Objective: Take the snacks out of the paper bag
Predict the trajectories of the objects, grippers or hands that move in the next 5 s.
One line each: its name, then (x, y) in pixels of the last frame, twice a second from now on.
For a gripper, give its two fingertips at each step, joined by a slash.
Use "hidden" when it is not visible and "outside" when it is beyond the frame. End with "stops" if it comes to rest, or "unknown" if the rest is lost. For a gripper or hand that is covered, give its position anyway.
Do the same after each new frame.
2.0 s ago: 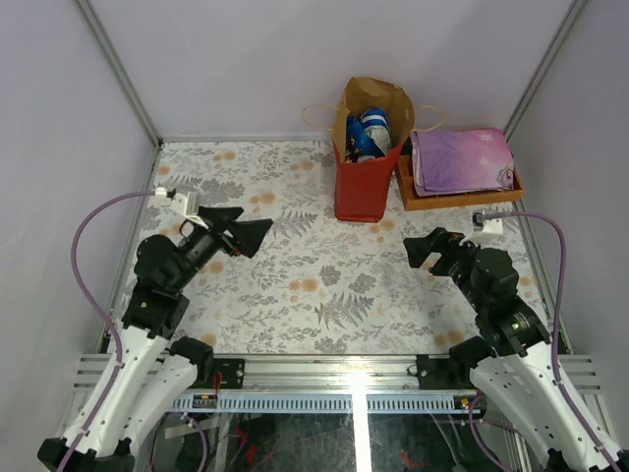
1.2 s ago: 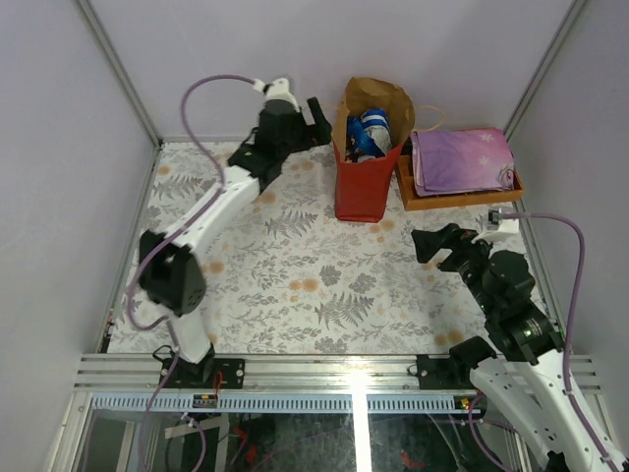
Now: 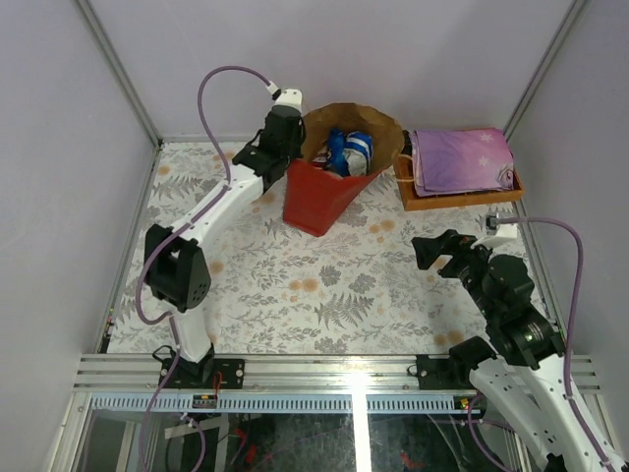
red paper bag: (340, 165) (326, 177) (289, 162) (290, 162) (292, 165) (292, 165) (293, 165) (294, 166) (330, 188) (346, 200) (346, 200)
blue Doritos bag: (348, 157) (332, 175) (306, 160) (306, 161) (309, 160) (309, 160) (309, 159) (309, 160) (347, 188) (364, 205) (364, 205)
purple snack packet: (319, 165) (310, 191) hidden hidden hidden hidden hidden hidden hidden hidden hidden
yellow candy packet: hidden hidden (269, 172) (270, 173) hidden hidden (269, 174) (270, 173) hidden (356, 237) (356, 237)
robot's left gripper: (287, 138)/(287, 138) (287, 151)/(287, 151) (314, 172)/(314, 172) (317, 170)/(346, 189) (300, 150)/(331, 174) (268, 143)/(302, 159) (210, 131)/(249, 127) (197, 127)/(232, 118) (218, 137)/(252, 132) (274, 169)/(304, 171) (348, 177)/(379, 192)
robot's right gripper: (413, 237)/(443, 240) (394, 247)/(420, 255) (384, 245)/(403, 258) (377, 231)/(393, 247) (385, 237)/(405, 248) (371, 220)/(394, 230) (350, 147)/(379, 157) (373, 171)/(373, 171) (412, 228)/(412, 228) (412, 236)/(412, 236) (411, 240)/(411, 240)

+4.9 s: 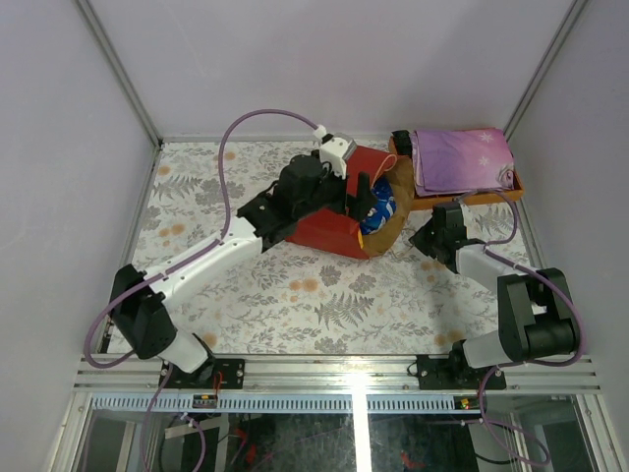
red paper bag: (346, 200) (347, 200) (337, 198) (301, 189) (261, 191) stops
blue Doritos bag: (364, 205) (364, 205) (357, 202) (329, 193) (282, 192) (279, 195) (278, 195) (278, 196) (285, 196) (297, 194) (342, 213)
purple snack packet: hidden hidden (339, 204) (312, 194) (264, 198) hidden hidden hidden hidden (271, 200) (270, 201)
purple snack packet: hidden hidden hidden (307, 181) (262, 183) hidden hidden hidden hidden (271, 181) (273, 183)
yellow candy packet: (356, 237) (356, 237) (345, 231) (316, 215) (270, 219) stops
robot's left gripper: (345, 181)/(376, 196) (380, 168)/(382, 169) (359, 162)/(359, 162) (282, 160)/(282, 160) (248, 171)/(248, 171) (261, 190)/(261, 190) (268, 183)/(268, 183) (272, 182)/(272, 182) (268, 181)/(268, 181) (245, 164)/(245, 164) (249, 168)/(249, 168)
robot's right gripper: (411, 239)/(411, 239) (410, 241)/(410, 241) (387, 241)/(387, 241) (344, 221)/(344, 221) (305, 224)/(315, 227) (324, 224)/(349, 227) (296, 203)/(314, 205) (284, 196)/(298, 197) (284, 198)/(284, 198) (293, 190)/(293, 190) (341, 190)/(341, 190)

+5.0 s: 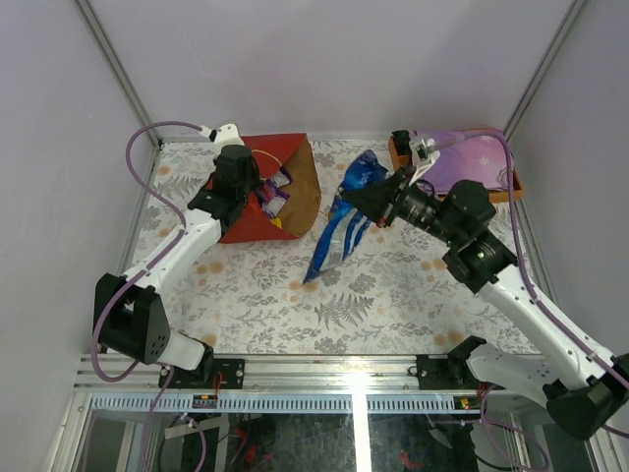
blue Doritos bag: (345, 214) (333, 224) (370, 258) (400, 286) (400, 286) (401, 287) (393, 282) (383, 262) (372, 233) (370, 228) (370, 224)
robot's right gripper: (344, 193)/(344, 193) (326, 228)/(326, 228) (389, 210)/(411, 220) (387, 215)/(417, 224) (391, 224)/(410, 225) (393, 240)/(407, 238) (384, 238)/(384, 238) (368, 205)/(368, 205) (346, 186)/(377, 185) (349, 213)/(353, 212) (342, 216)/(360, 214)

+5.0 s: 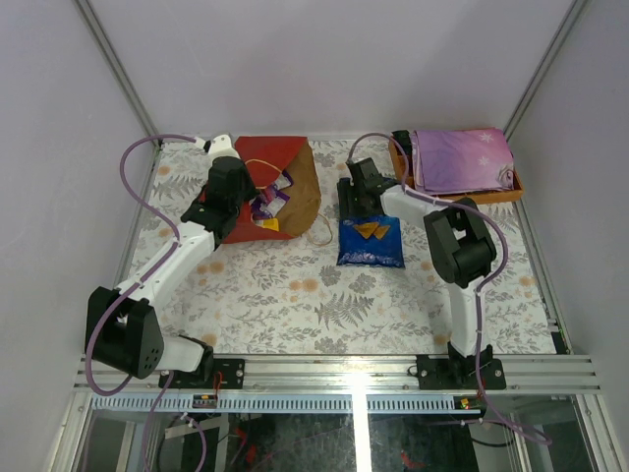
blue Doritos bag: (370, 223) (370, 222) (370, 222) (366, 207) (370, 188) (364, 179) stops
yellow candy packet: (266, 224) (264, 226) (263, 227) (260, 228) (260, 228) (258, 230) stops
robot's right gripper: (341, 215)/(360, 213) (344, 210)/(375, 209) (347, 241)/(378, 240) (340, 230)/(370, 225) (350, 206)/(378, 204) (343, 191)/(371, 193) (349, 186)/(378, 191) (388, 158)/(414, 157) (398, 192)/(412, 190) (397, 192)/(398, 192) (395, 186)/(396, 186)

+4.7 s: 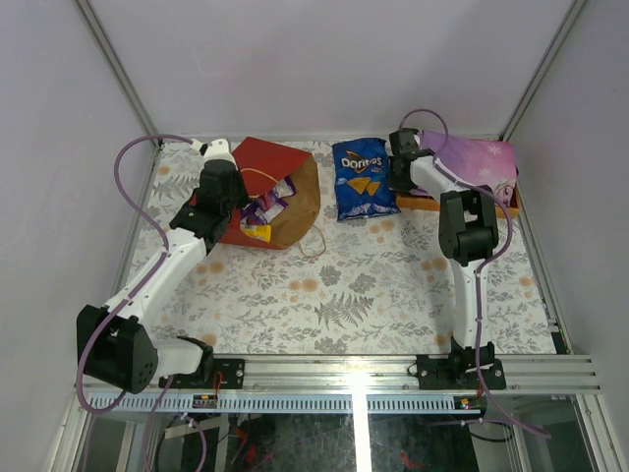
wooden tray with purple cloth: (456, 174) (452, 165) stops
robot's right gripper: (397, 190)/(397, 190) (394, 183)/(394, 183) (396, 183)/(396, 183) (386, 184)/(415, 181) (338, 185)/(369, 180) (331, 210)/(361, 205) (351, 193)/(380, 190) (347, 199)/(377, 200) (348, 191)/(376, 193) (349, 193)/(377, 192) (311, 195)/(332, 203)

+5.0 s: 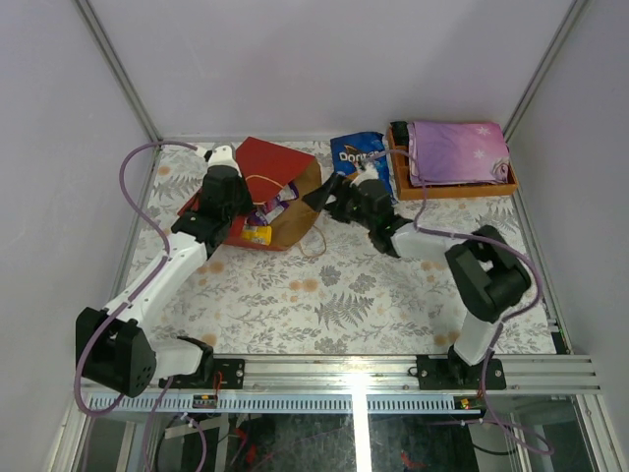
purple snack packet: (265, 211) (265, 213) (265, 213) (266, 213) (268, 214) (300, 239) (352, 268) (410, 251) (429, 248) stops
purple snack packet: (278, 197) (278, 198) (278, 199) (278, 200) (277, 204) (271, 210) (265, 213) stops
robot's right gripper: (304, 197)/(323, 205) (277, 210)/(287, 226) (271, 200)/(276, 213) (270, 200)/(273, 207) (269, 214)/(270, 214) (294, 247)/(294, 247) (360, 268)/(361, 268) (412, 246)/(413, 246) (423, 250)/(442, 271) (434, 239)/(438, 245) (419, 238)/(421, 244)

